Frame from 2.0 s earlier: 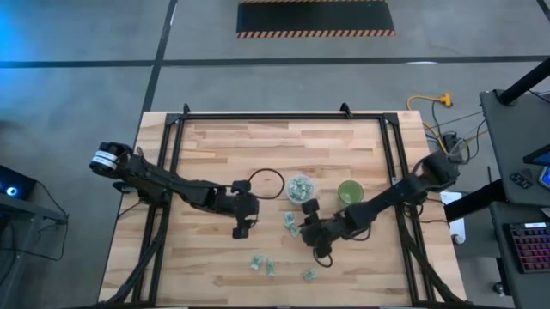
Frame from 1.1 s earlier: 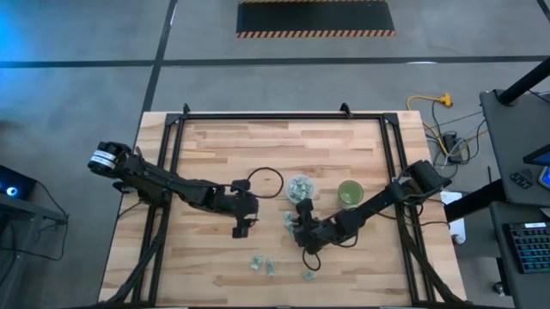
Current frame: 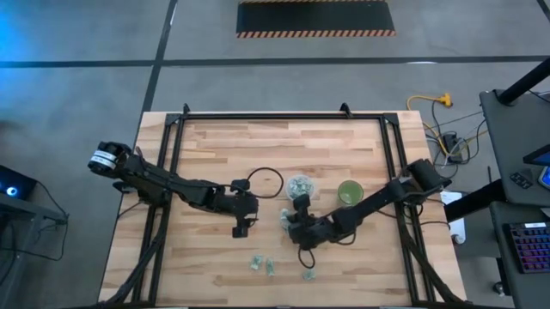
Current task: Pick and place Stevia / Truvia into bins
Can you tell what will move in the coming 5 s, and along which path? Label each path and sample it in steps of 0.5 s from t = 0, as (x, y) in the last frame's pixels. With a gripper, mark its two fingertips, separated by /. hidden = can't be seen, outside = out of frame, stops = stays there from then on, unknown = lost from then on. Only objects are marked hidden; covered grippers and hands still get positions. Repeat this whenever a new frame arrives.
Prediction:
green sweetener packet: (285, 215) (295, 189) (296, 189) (298, 189) (300, 190) hidden hidden hidden (302, 186) stops
robot's left gripper: (258, 206)/(258, 218) (258, 206)/(258, 218) (258, 206)/(258, 218) (258, 206)/(258, 218) (258, 206)/(258, 218) (259, 206)/(258, 218) (258, 206)/(258, 218) (258, 205)/(258, 217) (275, 216)/(272, 229) (288, 222)/(285, 234) (288, 221)/(285, 231)
robot's right gripper: (287, 217)/(287, 217) (297, 194)/(297, 194) (305, 189)/(305, 189) (311, 197)/(311, 194) (309, 189)/(309, 185) (298, 189)/(298, 188) (296, 194)/(296, 194) (296, 191)/(296, 191) (305, 202)/(304, 197) (327, 215)/(327, 211) (334, 216)/(334, 212)

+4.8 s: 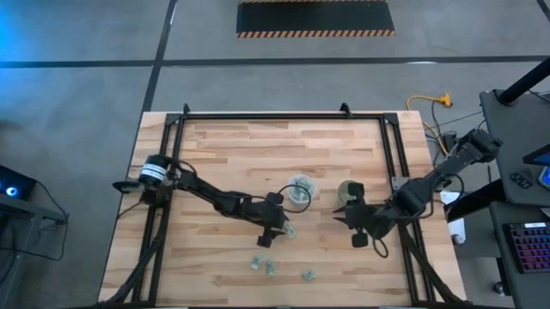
green sweetener packet: (289, 229) (289, 231) (283, 225) (288, 213) (294, 199) (299, 191) stops
robot's left gripper: (289, 220)/(287, 232) (286, 224)/(285, 229) (281, 221)/(281, 221) (288, 184)/(288, 184) (297, 185)/(297, 185) (296, 181)/(296, 187) (277, 185)/(277, 197) (265, 211)/(264, 223) stops
robot's right gripper: (333, 217)/(333, 213) (335, 216)/(334, 213) (335, 216)/(335, 213) (335, 216)/(335, 213) (335, 216)/(335, 213) (335, 216)/(335, 213) (328, 228)/(327, 225) (319, 261)/(318, 258) (313, 276)/(310, 271) (314, 276)/(311, 267) (313, 271)/(312, 268)

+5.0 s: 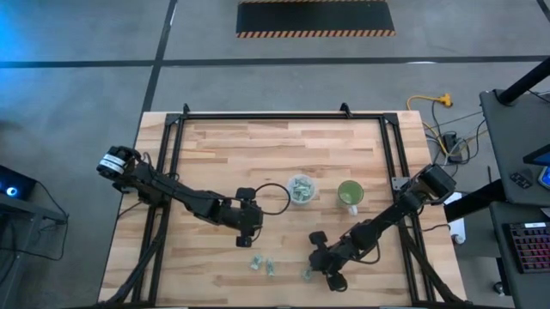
green sweetener packet: (308, 274) (306, 259) (304, 244) (303, 197) (303, 185) stops
robot's left gripper: (263, 213)/(263, 225) (263, 213)/(262, 225) (263, 213)/(262, 225) (263, 213)/(262, 225) (260, 213)/(260, 225) (262, 218)/(261, 229) (270, 246)/(266, 255) (273, 257)/(268, 265) (274, 258)/(271, 263) (275, 257)/(275, 257) (263, 255)/(263, 256)
robot's right gripper: (313, 271)/(312, 268) (310, 266)/(310, 266) (307, 250)/(307, 250) (309, 189)/(309, 189) (307, 180)/(307, 180) (307, 187)/(309, 180) (319, 227)/(317, 220) (322, 236)/(321, 230) stops

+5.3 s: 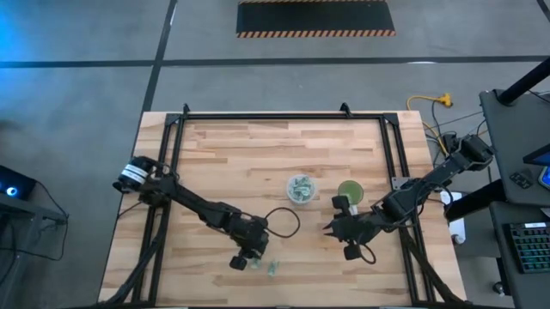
green sweetener packet: (256, 262) (256, 262) (257, 261) (258, 261) hidden hidden (298, 185) stops
robot's left gripper: (263, 256)/(262, 259) (264, 254)/(260, 263) (262, 257)/(261, 258) (266, 247)/(266, 247) (278, 217)/(278, 217) (296, 182)/(296, 182) (302, 183)/(302, 184) (294, 198)/(291, 209) (277, 246)/(270, 256) (280, 261)/(274, 270) (282, 260)/(276, 269)

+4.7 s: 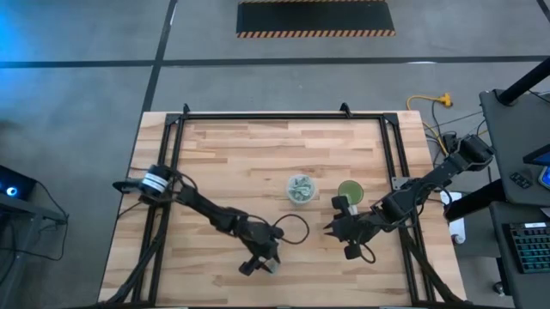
green sweetener packet: (273, 267) (279, 255) (278, 238) hidden (271, 235) (271, 232) (272, 229) (276, 226) (286, 210) (298, 189) (300, 189)
robot's left gripper: (280, 265)/(273, 274) (283, 249)/(279, 259) (280, 227)/(278, 237) (278, 227)/(276, 238) (271, 231)/(269, 241) (272, 223)/(271, 233) (271, 228)/(271, 229) (273, 227)/(273, 227) (286, 213)/(286, 213) (300, 183)/(300, 183) (299, 185)/(299, 189)

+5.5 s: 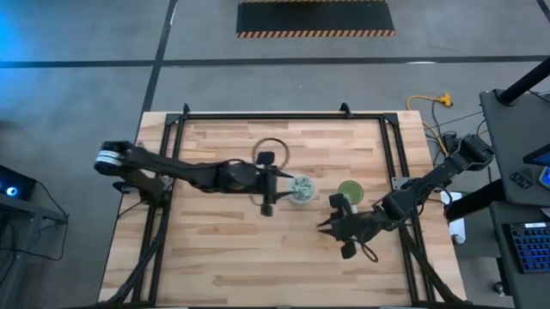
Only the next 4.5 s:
robot's left gripper: (293, 176)/(294, 188) (263, 156)/(265, 170) (244, 151)/(247, 164) (227, 156)/(229, 168) (222, 163)/(223, 175) (221, 165)/(223, 177) (214, 158)/(217, 170) (213, 159)/(216, 170) (215, 164)/(217, 175) (218, 177)/(218, 189)
robot's right gripper: (319, 230)/(318, 227) (324, 186)/(325, 182) (347, 175)/(347, 171) (349, 179)/(349, 176) (357, 177)/(357, 174) (357, 178)/(356, 175) (353, 187)/(352, 184) (352, 181)/(352, 178) (349, 184)/(349, 181) (349, 189)/(349, 186)

